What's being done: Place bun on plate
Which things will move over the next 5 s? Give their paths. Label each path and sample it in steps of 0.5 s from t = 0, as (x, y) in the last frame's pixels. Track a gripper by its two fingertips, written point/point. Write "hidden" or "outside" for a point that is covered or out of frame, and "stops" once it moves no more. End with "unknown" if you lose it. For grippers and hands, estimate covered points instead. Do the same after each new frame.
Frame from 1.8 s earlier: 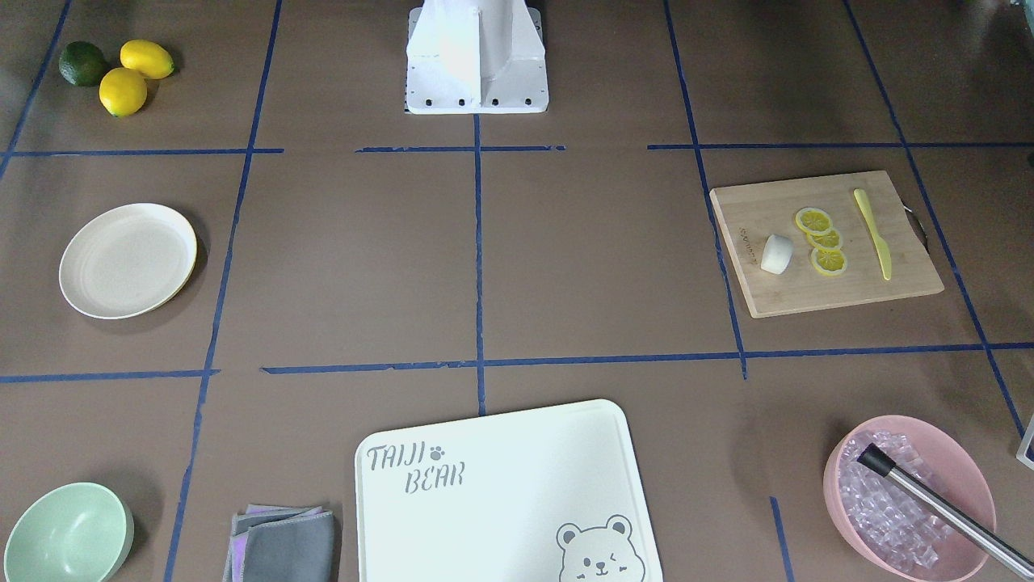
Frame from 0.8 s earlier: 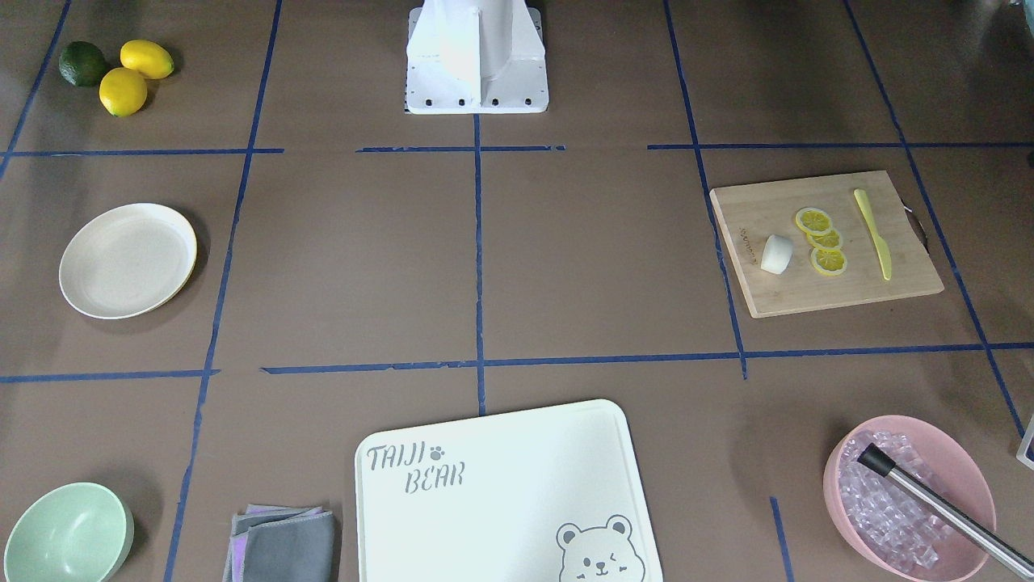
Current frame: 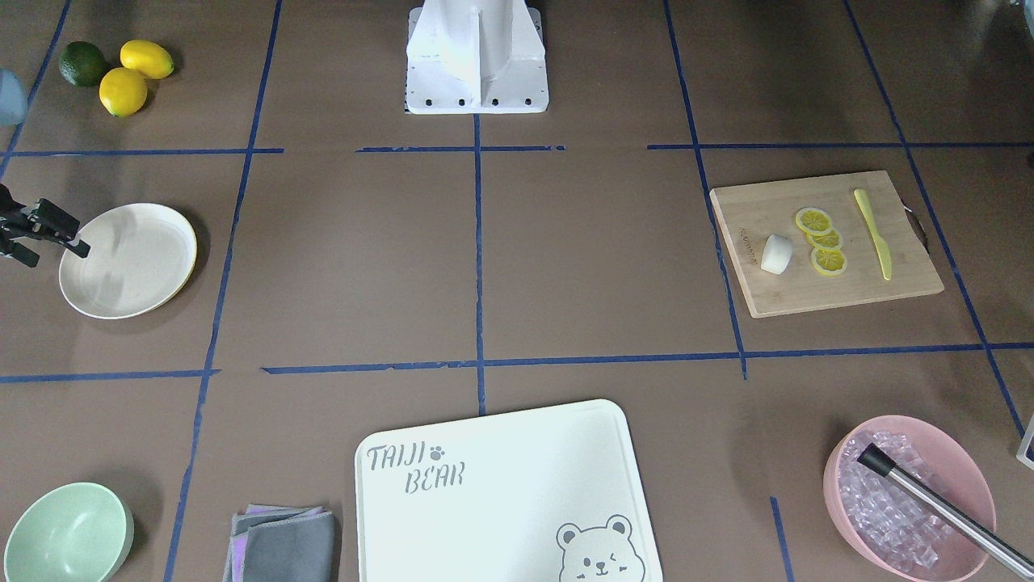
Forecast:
round white plate: (128, 260) (147, 254) (167, 249) (281, 257) (420, 268) (458, 267) (478, 264) stops
robot's left gripper: outside/(1031, 164) outside/(1030, 165) outside/(1030, 165) outside/(1020, 162) outside/(1015, 162) outside/(1015, 163) outside/(1015, 163) outside/(1014, 160) outside/(1019, 169) outside/(1028, 193) (1023, 226)/(963, 211)
robot's right gripper: (76, 254)/(27, 263) (71, 259)/(57, 262) (91, 257)/(88, 257) (197, 289)/(195, 289) (348, 277)/(346, 278) (415, 262)/(413, 263) (423, 263)/(410, 265) (381, 280)/(325, 288) (200, 281)/(123, 299) outside outside

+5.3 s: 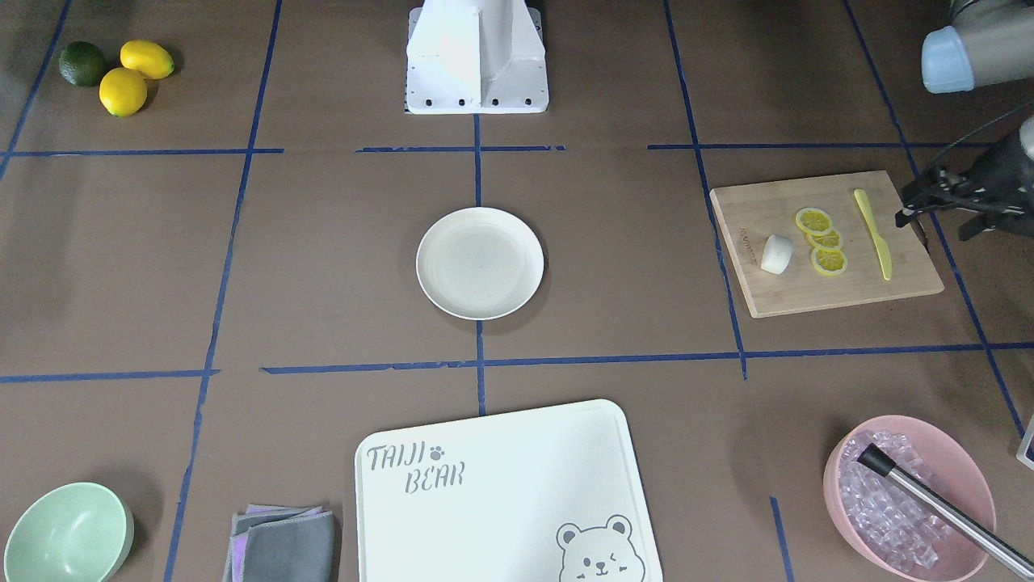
small white bun: (777, 254) (775, 254) (774, 254) (761, 255) (711, 260) (661, 265) (602, 267) (541, 268) (480, 268) stops
robot's left gripper: (962, 235)/(903, 223) (827, 247)/(773, 236) (797, 246)/(751, 235) (781, 250)/(755, 244) (761, 250)/(755, 249) (676, 261)/(672, 261) (532, 243)/(527, 244) (478, 262)/(470, 262) (496, 258)/(447, 263) (537, 253)/(481, 255) (702, 249)/(641, 240)

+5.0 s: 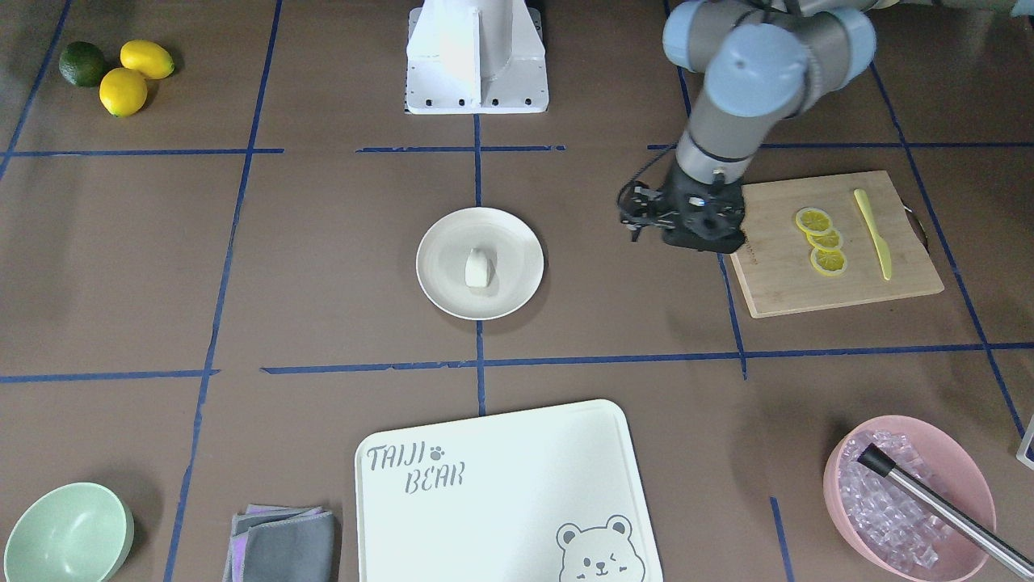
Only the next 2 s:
robot's left gripper: (692, 249)/(632, 240) (909, 260)/(843, 245) outside/(1005, 200) outside/(1030, 171) outside

